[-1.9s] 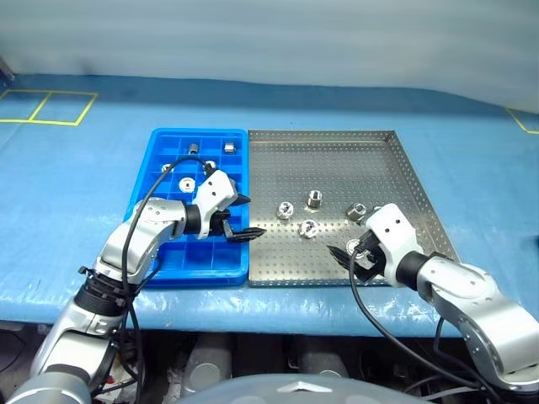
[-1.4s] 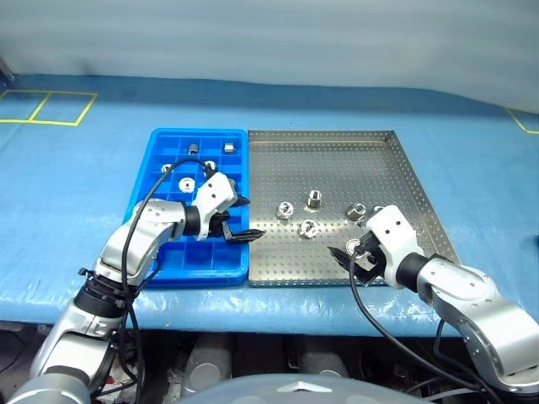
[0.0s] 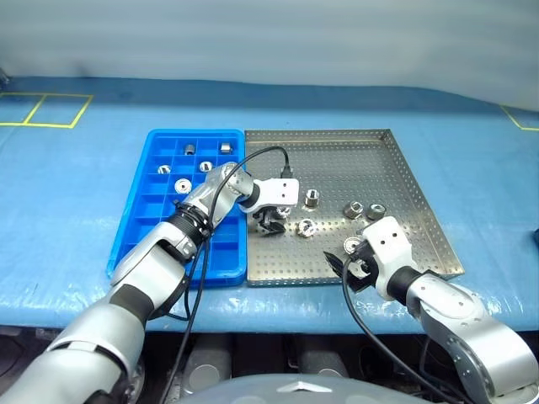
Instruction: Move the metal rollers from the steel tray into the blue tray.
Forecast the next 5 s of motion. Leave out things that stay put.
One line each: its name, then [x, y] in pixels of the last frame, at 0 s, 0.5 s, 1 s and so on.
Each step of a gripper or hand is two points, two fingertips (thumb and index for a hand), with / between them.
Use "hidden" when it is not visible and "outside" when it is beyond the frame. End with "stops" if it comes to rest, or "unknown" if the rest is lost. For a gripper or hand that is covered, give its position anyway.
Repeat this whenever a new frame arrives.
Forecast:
metal roller: [283, 210] [251, 203] [210, 191] [169, 179] hidden [154, 205] [150, 207] [147, 209] hidden hidden [183, 194]
metal roller: [306, 227] hidden hidden hidden [319, 230] [312, 226] [305, 224] [303, 214] [268, 190] [207, 183] [193, 212]
metal roller: [312, 198] hidden hidden hidden [328, 199] [319, 197] [310, 195] [307, 194] [311, 195] [326, 199] [339, 203]
metal roller: [353, 210] [359, 210] [365, 213] [371, 215] [371, 215] [360, 210] [351, 206] [348, 205] [352, 206] [367, 213] [381, 219]
metal roller: [376, 212] [381, 213] [388, 216] [394, 219] [394, 219] [383, 213] [374, 208] [371, 206] [374, 208] [390, 216] [405, 225]
left gripper: [282, 205]/[286, 229] [249, 198]/[256, 213] [206, 188]/[217, 195] [163, 177]/[178, 178] [169, 169]/[200, 176] [244, 177]/[276, 198] [296, 201]/[318, 227] [307, 205]/[319, 225] [270, 181]/[285, 194] [205, 172]/[224, 183] [188, 204]/[207, 211]
right gripper: [323, 251]/[356, 231] [310, 247]/[341, 225] [294, 242]/[322, 216] [278, 237]/[303, 208] [288, 240]/[316, 214] [315, 252]/[347, 233] [331, 258]/[366, 245] [328, 253]/[364, 240] [304, 241]/[337, 222] [266, 234]/[291, 205] [260, 239]/[279, 207]

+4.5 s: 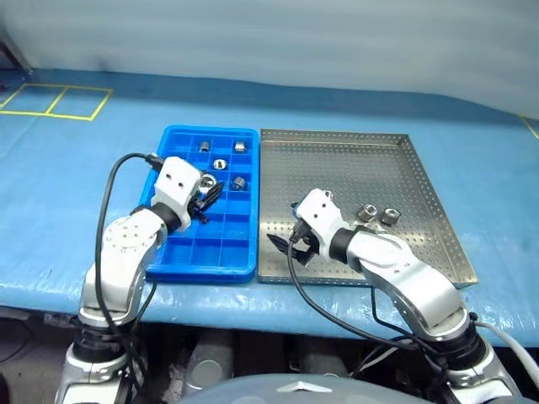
metal roller: hidden [183, 194] hidden [156, 205] [148, 209] [143, 211] hidden hidden [184, 194] [204, 189] [207, 188]
metal roller: [207, 183] [193, 212] [197, 219] hidden [168, 232] [168, 232] hidden [180, 226] [204, 218] [221, 214] [224, 213]
metal roller: [326, 199] [339, 203] [340, 204] [324, 199] [308, 195] [302, 192] [278, 165] [231, 155] [178, 211] [180, 232] [188, 238]
metal roller: [367, 213] [381, 219] [383, 221] [366, 212] [350, 205] [344, 203] [348, 205] [359, 210] [384, 221] [405, 234] [409, 237]
metal roller: [390, 216] [405, 225] [407, 226] [389, 216] [372, 207] [366, 205] [370, 206] [382, 212] [408, 227] [430, 242] [435, 245]
left gripper: [205, 172]/[224, 183] [188, 204]/[207, 211] [189, 198]/[220, 209] [253, 170]/[285, 187] [294, 174]/[319, 186] [299, 185]/[315, 193] [274, 159]/[289, 169] [225, 148]/[243, 161] [169, 206]/[190, 216] [171, 224]/[191, 231] [200, 177]/[232, 198]
right gripper: [266, 234]/[291, 205] [260, 239]/[279, 207] [266, 241]/[288, 210] [303, 247]/[333, 228] [324, 251]/[359, 239] [323, 249]/[358, 236] [301, 240]/[334, 220] [268, 234]/[294, 205] [243, 246]/[257, 210] [235, 247]/[255, 210] [280, 208]/[310, 194]

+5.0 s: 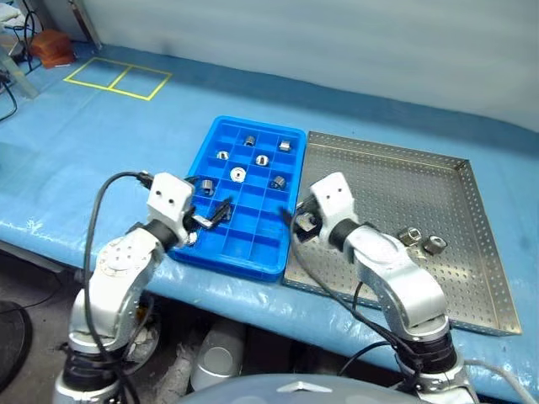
metal roller: [207, 188] [163, 201] [156, 205] [152, 207] [156, 205] [173, 199] [197, 190] [203, 188] [185, 194] [167, 201] [165, 201]
metal roller: [224, 213] [185, 224] [179, 227] [176, 229] [176, 228] hidden [214, 215] [220, 214] [214, 215] hidden hidden
metal roller: [188, 238] [150, 257] [144, 261] [141, 263] [141, 263] hidden hidden hidden hidden hidden hidden
metal roller: hidden [368, 252] [363, 251] [358, 250] [331, 226] [277, 190] [251, 195] [249, 205] [243, 202] hidden hidden
metal roller: [409, 237] [365, 213] [358, 209] [354, 207] [355, 208] hidden [399, 231] [408, 235] [403, 231] hidden hidden
metal roller: [435, 245] hidden hidden [376, 210] [382, 212] [399, 222] [424, 238] [432, 243] [425, 238] hidden hidden
left gripper: [200, 177]/[232, 198] [261, 191]/[291, 216] [274, 205]/[300, 236] [282, 218]/[305, 254] [261, 214]/[285, 246] [213, 196]/[245, 220] [196, 196]/[231, 219] [210, 194]/[244, 219] [228, 192]/[259, 219] [234, 193]/[264, 220] [235, 195]/[264, 222]
right gripper: [280, 208]/[310, 194] [349, 212]/[392, 210] [347, 229]/[387, 229] [346, 242]/[378, 242] [322, 223]/[346, 221] [268, 188]/[289, 183] [236, 194]/[262, 184] [266, 197]/[304, 190] [330, 189]/[376, 193] [347, 201]/[397, 206] [352, 207]/[398, 214]

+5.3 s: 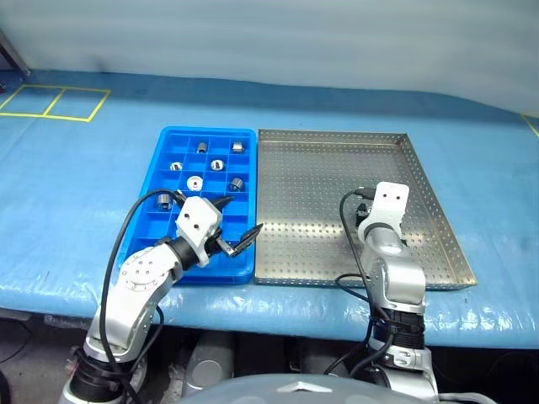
metal roller: [164, 202] [165, 201] [168, 200] [163, 202] [158, 204] stops
metal roller: [367, 211] [348, 200] [334, 190] [325, 169] [316, 148] [307, 144] [302, 145] [298, 148] [297, 162] [306, 172] [332, 175]
metal roller: hidden hidden hidden hidden [316, 158] [309, 158] [304, 159] [300, 163] [297, 175] [300, 186] [298, 195]
left gripper: [234, 197]/[263, 224] [236, 196]/[265, 223] [239, 189]/[269, 215] [259, 181]/[292, 203] [280, 174]/[315, 191] [286, 164]/[318, 178] [286, 159]/[314, 170] [287, 159]/[309, 168] [289, 168]/[307, 178] [296, 175]/[310, 189] [303, 185]/[312, 201]
right gripper: [360, 208]/[395, 215] [343, 193]/[364, 210] [333, 178]/[340, 206] [326, 155]/[332, 188] [319, 132]/[324, 169] [311, 127]/[316, 165] [307, 127]/[312, 166] [303, 131]/[309, 170] [299, 146]/[307, 181] [307, 154]/[313, 185] [332, 158]/[333, 183]

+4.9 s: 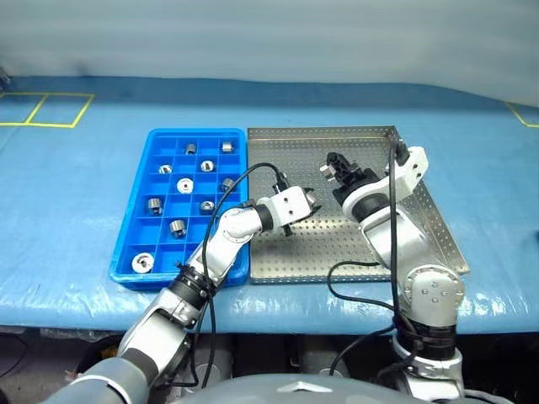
metal roller: [154, 205] [152, 206] [157, 205] [159, 204] [153, 205] [160, 203] [162, 202] [164, 202] [166, 201] hidden hidden
metal roller: [177, 228] hidden hidden hidden hidden [183, 226] stops
metal roller: [206, 207] hidden hidden hidden hidden [211, 203] [253, 210] [322, 225] [392, 241] stops
metal roller: [328, 171] [346, 191] [328, 194] [325, 196] [310, 190] [250, 205] [223, 226] [216, 243] [209, 260] stops
metal roller: [308, 200] [257, 174] [216, 202] [227, 223] [228, 231] [234, 232] [235, 232] [235, 231] [236, 231] [236, 222] hidden
left gripper: [314, 189]/[322, 206] [259, 166]/[274, 178] [216, 194]/[233, 205] [232, 210]/[245, 229] [230, 190]/[253, 217] [180, 189]/[213, 205] [170, 193]/[202, 209] [172, 192]/[204, 209] [174, 190]/[206, 209] [179, 189]/[211, 208] [182, 188]/[213, 207]
right gripper: [329, 153]/[330, 179] [345, 176]/[346, 199] [326, 181]/[328, 203] [322, 183]/[324, 205] [304, 178]/[310, 200] [242, 197]/[241, 212] [221, 212]/[232, 219] [230, 214]/[254, 208] [239, 215]/[275, 198] [259, 218]/[296, 201] [261, 220]/[298, 204]
human hand: outside outside outside [474, 173]/[477, 184] [248, 151]/[245, 144] [218, 201]/[210, 191] [217, 214]/[210, 205] [228, 219]/[220, 215] [239, 224]/[230, 224] [237, 226]/[227, 215] [324, 217]/[315, 209]

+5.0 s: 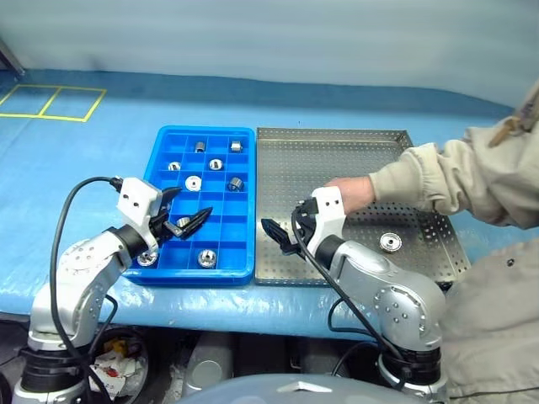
metal roller: hidden hidden [154, 205] [153, 206] [147, 209] [141, 212] [147, 210] [160, 203] [157, 205] stops
metal roller: [184, 225] [183, 226] hidden hidden hidden [166, 233] hidden hidden hidden [175, 229] [176, 228]
metal roller: [147, 257] [146, 258] hidden [140, 262] [135, 265] [130, 269] [134, 265] hidden hidden [139, 262] [140, 261]
metal roller: [390, 243] [388, 241] hidden [364, 217] [357, 215] [351, 213] hidden [370, 221] [367, 219] [363, 218] [360, 218]
metal roller: [207, 258] [205, 259] [201, 262] [200, 262] [196, 263] [192, 264] [196, 263] [205, 258] hidden hidden hidden
metal roller: hidden [316, 219] [310, 218] [308, 218] [302, 217] [296, 215] [254, 166] [208, 193] [206, 198] [203, 204] [203, 207]
left gripper: [182, 188]/[213, 207] [199, 186]/[226, 208] [244, 186]/[269, 214] [291, 183]/[314, 214] [298, 199]/[316, 216] [297, 208]/[312, 217] [255, 153]/[274, 162] [205, 183]/[223, 189] [240, 190]/[261, 206] [274, 197]/[300, 222] [300, 215]/[326, 249]
right gripper: [261, 220]/[298, 204] [291, 216]/[329, 205] [312, 224]/[355, 216] [329, 231]/[373, 227] [337, 233]/[382, 232] [340, 233]/[386, 234] [312, 212]/[356, 210] [296, 213]/[338, 206] [318, 212]/[363, 212] [341, 211]/[388, 218] [345, 211]/[388, 221]
human hand: [324, 217]/[315, 209] [391, 252]/[374, 242] [389, 242]/[371, 215] [524, 384]/[510, 380] outside outside outside outside outside outside outside

